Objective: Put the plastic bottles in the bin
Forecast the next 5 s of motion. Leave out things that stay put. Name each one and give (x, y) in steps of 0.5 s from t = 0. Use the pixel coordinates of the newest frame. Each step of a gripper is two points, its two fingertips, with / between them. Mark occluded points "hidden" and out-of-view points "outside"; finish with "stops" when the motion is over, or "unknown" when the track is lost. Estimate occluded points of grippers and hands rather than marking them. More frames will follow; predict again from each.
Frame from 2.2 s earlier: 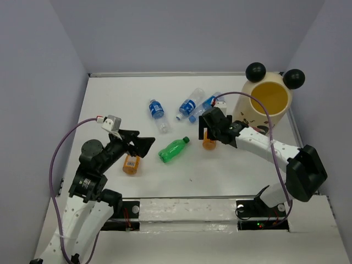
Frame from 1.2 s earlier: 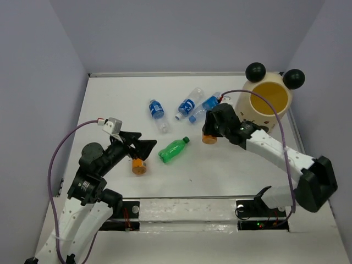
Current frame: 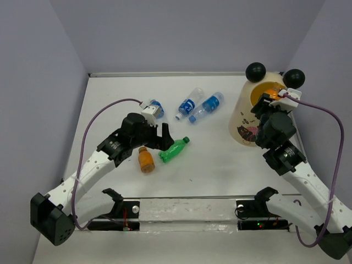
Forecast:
orange juice bottle: (146, 160) (142, 161) (137, 162) stops
green plastic bottle: (174, 150) (174, 150) (174, 150) (174, 149) (177, 145) (185, 139) (189, 143) (197, 144) (227, 115) hidden (263, 108)
robot's left gripper: (158, 137)/(173, 142) (156, 141)/(173, 146) (158, 143)/(174, 148) (163, 150)/(177, 157) (170, 147)/(179, 152) (179, 147)/(188, 151) (184, 149)/(193, 154) (188, 155)/(196, 161) (178, 140)/(194, 147) (149, 124)/(166, 119) (147, 117)/(162, 111)
robot's right gripper: (265, 95)/(280, 101) (267, 94)/(281, 100) (262, 94)/(282, 102) (248, 96)/(267, 101) (207, 126)/(220, 127) (189, 136)/(201, 136) (188, 138)/(199, 136) (187, 133)/(192, 132) (231, 95)/(238, 95) (284, 78)/(293, 82) (269, 83)/(293, 92)

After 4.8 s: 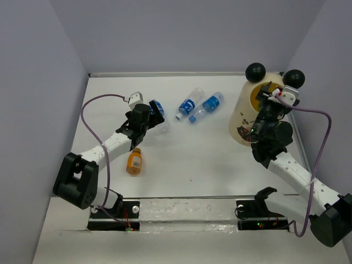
clear bottle with blue label and white cap: (159, 116) (159, 116) (158, 113) (172, 113) (197, 118) (232, 110) (274, 101) (266, 102) (259, 109) hidden hidden
clear bottle with blue label and white cap: (190, 103) (190, 103) (190, 103) (190, 103) (190, 103) (190, 103) (190, 103) (190, 103) (189, 103) (188, 102) (183, 84)
robot's left gripper: (145, 120)/(161, 114) (153, 119)/(167, 113) (156, 123)/(163, 120) (178, 115)/(185, 117) (197, 131)/(202, 137) (184, 122)/(199, 130) (174, 110)/(191, 111) (177, 96)/(193, 99) (181, 103)/(194, 107) (179, 103)/(189, 106) (175, 91)/(186, 92)
robot's right gripper: (273, 80)/(291, 88) (260, 88)/(283, 95) (254, 95)/(276, 99) (213, 112)/(226, 107) (194, 122)/(204, 117) (225, 97)/(236, 97) (272, 89)/(287, 94) (275, 82)/(293, 90) (274, 82)/(297, 92) (249, 86)/(271, 90) (219, 89)/(234, 90)

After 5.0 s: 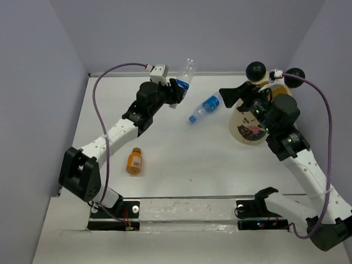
clear bottle with blue label and white cap: (183, 83) (201, 121) (206, 123) (238, 109) (277, 92) (276, 95) hidden hidden hidden hidden hidden
clear bottle with blue label and blue cap: (207, 107) (207, 107) (207, 107) (207, 107) (207, 107) (207, 107) (207, 106) (200, 108) (200, 119) (234, 108) (276, 91)
robot's left gripper: (173, 88)/(185, 90) (191, 123)/(199, 128) (196, 124)/(204, 129) (187, 113)/(202, 119) (186, 110)/(201, 115) (191, 106)/(205, 113) (195, 113)/(202, 116) (184, 115)/(192, 118) (187, 133)/(194, 137) (184, 133)/(195, 142) (148, 136)/(166, 135)
robot's right gripper: (221, 89)/(237, 90) (212, 102)/(225, 105) (206, 114)/(217, 115) (231, 95)/(241, 96) (277, 84)/(290, 90) (275, 86)/(291, 93) (265, 87)/(287, 95) (223, 104)/(238, 105) (205, 110)/(216, 112) (218, 102)/(225, 103) (287, 82)/(300, 88)

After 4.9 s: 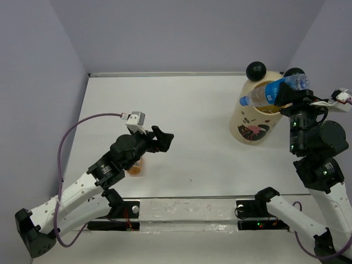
robot's left gripper: (156, 132)/(172, 134) (127, 150)/(144, 142) (124, 158)/(141, 148) (129, 163)/(146, 155) (134, 164)/(149, 158) (135, 156)/(152, 149) (131, 144)/(147, 134) (136, 134)/(155, 133) (138, 147)/(155, 151) (136, 151)/(154, 155) (140, 105)/(160, 103)
robot's right gripper: (281, 81)/(293, 86) (284, 81)/(298, 87) (266, 85)/(289, 94) (266, 87)/(288, 96) (246, 89)/(266, 93) (241, 91)/(261, 93) (234, 95)/(254, 95) (237, 101)/(256, 99) (241, 105)/(261, 102) (236, 109)/(255, 104) (198, 130)/(211, 121)

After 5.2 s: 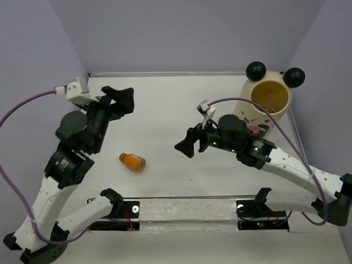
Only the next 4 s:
orange juice bottle: (133, 162) (135, 159) (136, 157) (202, 106) (247, 84) (267, 87) (271, 93) (268, 98) (264, 103)
robot's left gripper: (113, 94)/(133, 88) (89, 107)/(107, 100) (88, 115)/(105, 109) (110, 123)/(128, 121) (127, 128)/(144, 130) (128, 128)/(145, 131) (129, 128)/(146, 130) (129, 127)/(146, 129) (116, 110)/(134, 113)
robot's right gripper: (175, 143)/(188, 132) (135, 151)/(147, 138) (130, 163)/(136, 154) (160, 112)/(174, 103) (262, 76)/(280, 80) (264, 82)/(281, 87) (260, 86)/(281, 94) (274, 78)/(292, 85) (248, 98)/(259, 94)

